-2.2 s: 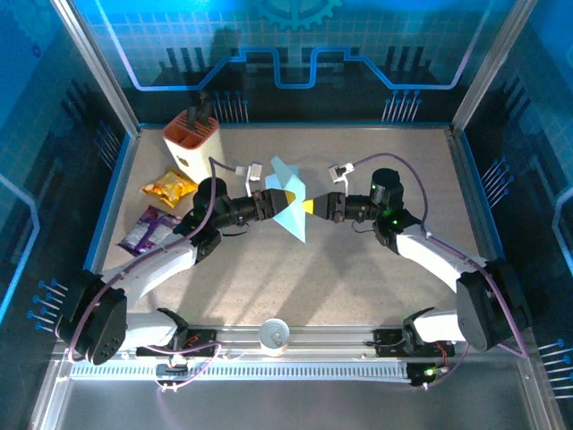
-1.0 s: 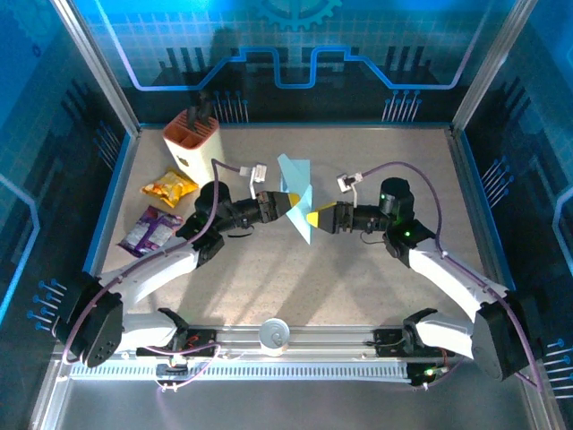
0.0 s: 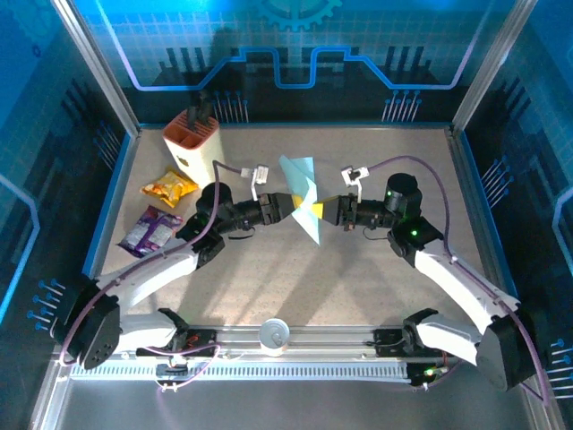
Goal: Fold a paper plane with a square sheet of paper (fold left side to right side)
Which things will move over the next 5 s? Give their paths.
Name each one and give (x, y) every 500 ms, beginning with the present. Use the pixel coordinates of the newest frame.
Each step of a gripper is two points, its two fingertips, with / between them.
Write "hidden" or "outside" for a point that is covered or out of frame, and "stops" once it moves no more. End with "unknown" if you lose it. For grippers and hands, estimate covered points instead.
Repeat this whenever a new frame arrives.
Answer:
light blue folded paper: (302, 194) (318, 206) (319, 219) (310, 234) (303, 245) (303, 244) (303, 243) (302, 241) (301, 237) (302, 237) (304, 242)
robot's left gripper: (299, 200)/(302, 200) (251, 203)/(265, 203) (202, 215)/(221, 211) (197, 217)/(217, 213) (205, 218)/(228, 212) (241, 234)/(259, 227) (275, 252)/(291, 244) (290, 243)/(297, 238) (291, 232)/(292, 232) (294, 233)/(294, 233) (295, 237)/(295, 237)
robot's right gripper: (313, 208)/(313, 208) (322, 210)/(323, 209) (322, 224)/(323, 223) (309, 246)/(311, 242) (301, 254)/(317, 237) (314, 241)/(343, 232) (326, 231)/(352, 234) (330, 227)/(355, 231) (335, 232)/(354, 234) (315, 239)/(324, 237) (311, 232)/(314, 230)

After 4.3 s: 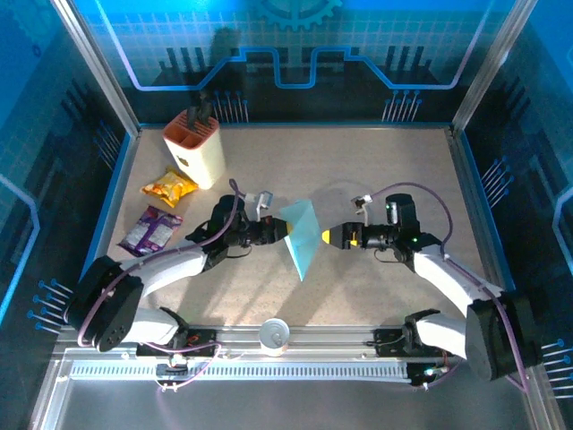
light blue folded paper: (301, 235) (303, 240) (305, 245) (305, 251) (305, 255) (309, 254) (311, 254) (310, 254) (310, 252) (309, 250) (308, 248)
robot's left gripper: (291, 228)/(292, 228) (295, 236)/(295, 236) (295, 238)/(295, 238) (291, 240)/(297, 240) (274, 243)/(285, 243) (296, 261)/(311, 270) (306, 266)/(321, 278) (305, 267)/(317, 276) (305, 269)/(313, 275) (308, 272)/(309, 272) (303, 271)/(304, 271)
robot's right gripper: (324, 236)/(337, 235) (311, 236)/(314, 234) (310, 225)/(312, 224) (309, 225)/(309, 225) (311, 234)/(311, 234) (314, 227)/(314, 227) (314, 230)/(315, 230) (314, 231)/(314, 231) (313, 231)/(313, 231) (313, 231)/(314, 231) (342, 219)/(349, 223)

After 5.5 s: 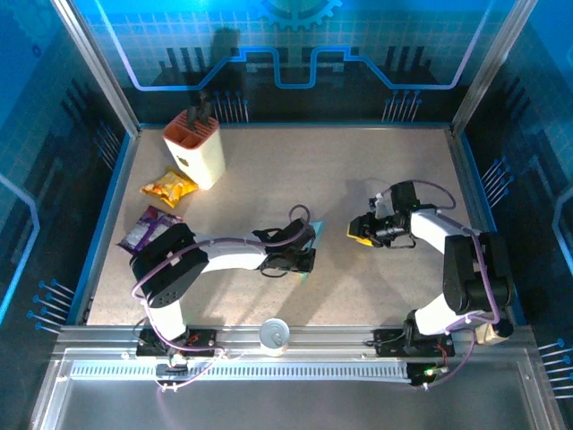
robot's right gripper: (348, 234)/(357, 239) (324, 243)/(334, 247) (309, 243)/(319, 246) (306, 245)/(316, 248) (304, 243)/(314, 247) (304, 244)/(314, 247) (304, 244)/(314, 247) (301, 240)/(316, 246) (299, 233)/(319, 242) (313, 229)/(325, 234) (314, 234)/(324, 238)

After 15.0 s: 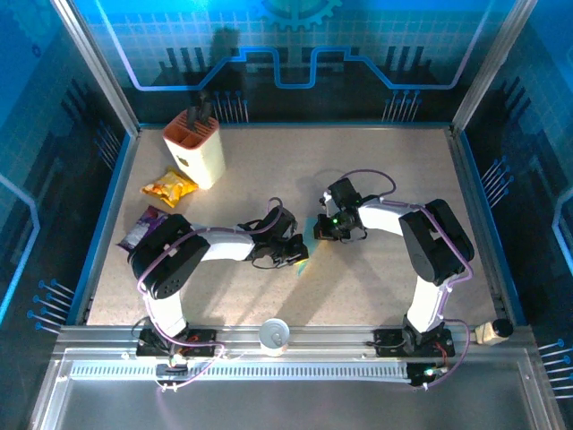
robot's right gripper: (317, 238)/(317, 238) (316, 232)/(316, 232) (312, 245)/(313, 245) (304, 248)/(305, 248) (302, 245)/(302, 245) (304, 240)/(305, 240) (309, 226)/(309, 226) (315, 208)/(315, 208) (322, 201)/(323, 201) (299, 241)/(299, 241) (299, 246)/(299, 246)

